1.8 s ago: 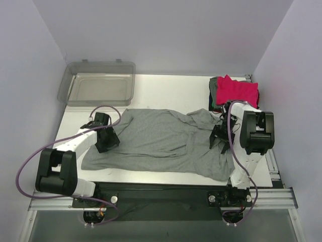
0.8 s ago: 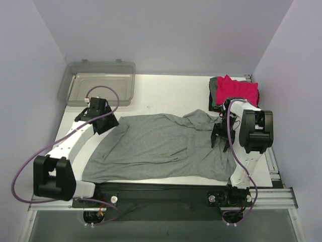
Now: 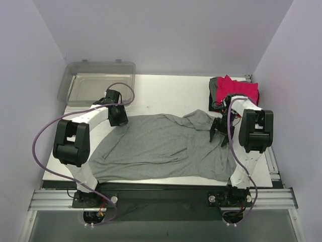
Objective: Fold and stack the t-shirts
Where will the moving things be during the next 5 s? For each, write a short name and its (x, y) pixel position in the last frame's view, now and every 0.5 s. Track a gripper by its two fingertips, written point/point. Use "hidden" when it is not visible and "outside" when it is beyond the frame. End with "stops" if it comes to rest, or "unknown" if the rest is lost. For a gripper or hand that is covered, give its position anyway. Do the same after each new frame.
robot's left gripper: (120, 125)/(127, 123) (116, 123)/(116, 123) (102, 121)/(102, 121) (94, 118)/(104, 115) (93, 123)/(97, 121) (97, 124)/(100, 122) (100, 121)/(100, 121) (97, 120)/(97, 120) (92, 120)/(92, 120) (92, 121)/(94, 120) (89, 122)/(97, 119)
robot's right gripper: (211, 142)/(221, 146) (211, 142)/(221, 147) (211, 142)/(221, 147) (211, 142)/(221, 147) (210, 143)/(221, 147) (210, 143)/(220, 147) (211, 134)/(222, 139) (209, 126)/(217, 129) (205, 125)/(212, 127) (203, 127)/(205, 127) (207, 126)/(208, 127)

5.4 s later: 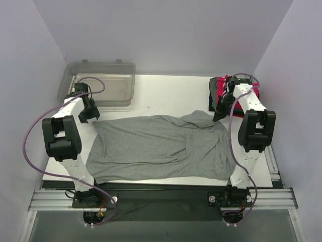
robot's left gripper: (88, 122)/(97, 119) (90, 126)/(98, 122) (96, 123)/(102, 120) (92, 129)/(98, 124) (95, 134)/(100, 131) (97, 134)/(100, 133) (95, 133)/(95, 133) (91, 134)/(91, 134) (89, 133)/(89, 133) (92, 119)/(97, 116) (96, 119)/(100, 116)
robot's right gripper: (214, 121)/(215, 121) (219, 120)/(221, 121) (223, 121)/(224, 122) (227, 122)/(228, 123) (227, 122)/(228, 123) (227, 122)/(228, 123) (226, 122)/(228, 123) (226, 122)/(228, 123) (227, 124)/(228, 125) stops

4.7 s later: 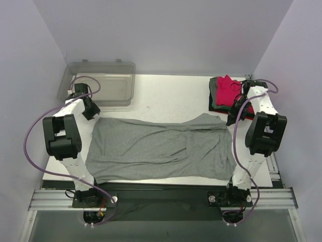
grey t-shirt: (160, 149) (160, 148) (159, 147) (159, 145) (158, 138) (158, 141) (158, 146) (158, 149) stops
robot's left gripper: (94, 118)/(98, 114) (100, 121)/(104, 118) (99, 121)/(99, 121) (93, 107)/(93, 107) (95, 100)/(95, 100) (93, 108)/(93, 108) (93, 115)/(93, 115) (90, 124)/(90, 124) (86, 138)/(93, 136) (103, 134)/(110, 131) (112, 135)/(119, 131)
robot's right gripper: (227, 125)/(229, 126) (227, 125)/(229, 126) (227, 125)/(229, 126) (227, 116)/(229, 116) (226, 95)/(227, 96) (224, 106)/(225, 107) (227, 114)/(228, 115) (226, 132)/(228, 133) (225, 152)/(227, 153) (212, 144)/(221, 146) (198, 155)/(208, 155)

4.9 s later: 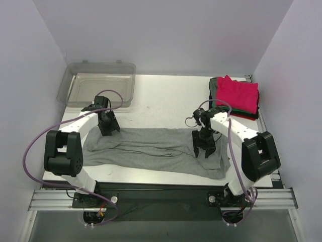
robot's left gripper: (112, 134)/(119, 131) (109, 136)/(116, 132) (106, 133)/(112, 129) (98, 129)/(104, 124) (94, 131)/(99, 127) (93, 131)/(96, 129) (91, 131)/(91, 131) (87, 135)/(87, 135) (86, 134)/(86, 134) (83, 123)/(91, 117) (103, 144)/(111, 138)
robot's right gripper: (197, 156)/(206, 157) (211, 130)/(219, 133) (213, 128)/(219, 130) (215, 127)/(218, 129) (216, 127)/(219, 128) (217, 128)/(219, 129) (221, 128)/(222, 129) (224, 131)/(225, 132) (225, 134)/(227, 135) (211, 130)/(220, 132) (199, 162)/(209, 162)

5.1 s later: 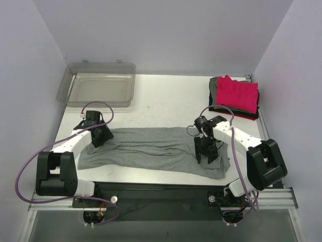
robot's left gripper: (103, 144)/(112, 138) (104, 145)/(112, 140) (102, 142)/(111, 137) (102, 141)/(111, 136) (102, 141)/(111, 136) (102, 141)/(111, 136) (102, 141)/(111, 136) (102, 141)/(111, 136) (102, 141)/(111, 136) (99, 144)/(108, 139) (96, 140)/(106, 134)
robot's right gripper: (199, 163)/(208, 163) (202, 163)/(205, 163) (211, 144)/(218, 145) (197, 151)/(203, 150) (199, 154)/(205, 155) (202, 152)/(207, 152) (203, 155)/(206, 155) (197, 160)/(199, 160) (190, 164)/(193, 164) (180, 160)/(195, 160) (194, 143)/(209, 146)

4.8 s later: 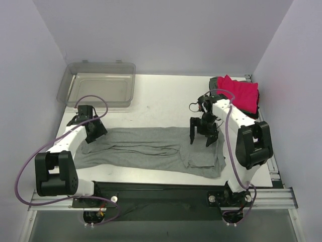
grey t-shirt: (153, 149) (153, 148) (148, 141) (142, 137) (142, 137) (142, 137) (144, 135) (141, 131) stops
robot's left gripper: (96, 140)/(105, 134) (100, 141)/(108, 134) (95, 141)/(102, 134) (88, 148)/(95, 141) (102, 134)/(112, 130) (113, 140)/(123, 136) (115, 142)/(124, 138) (122, 137)/(131, 134) (138, 143)/(147, 143) (138, 146)/(146, 146) (137, 147)/(146, 147)
robot's right gripper: (191, 144)/(206, 146) (195, 143)/(210, 145) (187, 126)/(201, 128) (180, 115)/(194, 118) (181, 105)/(196, 108) (180, 131)/(194, 134) (183, 129)/(197, 132) (179, 109)/(192, 113) (203, 103)/(212, 108) (199, 118)/(206, 122) (201, 119)/(208, 122)

